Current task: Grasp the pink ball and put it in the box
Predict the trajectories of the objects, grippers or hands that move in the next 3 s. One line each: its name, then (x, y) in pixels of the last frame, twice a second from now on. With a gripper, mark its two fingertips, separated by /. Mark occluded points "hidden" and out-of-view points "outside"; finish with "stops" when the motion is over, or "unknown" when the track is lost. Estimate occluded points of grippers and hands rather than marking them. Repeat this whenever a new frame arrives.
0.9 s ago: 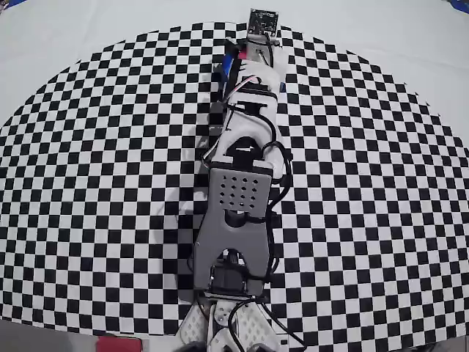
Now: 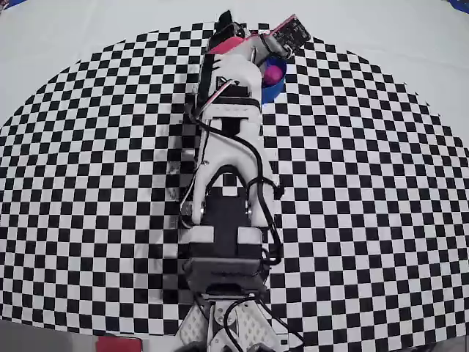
gripper: outside (219, 40)/(219, 39) (214, 124)/(214, 124) (231, 156)/(231, 156) stops

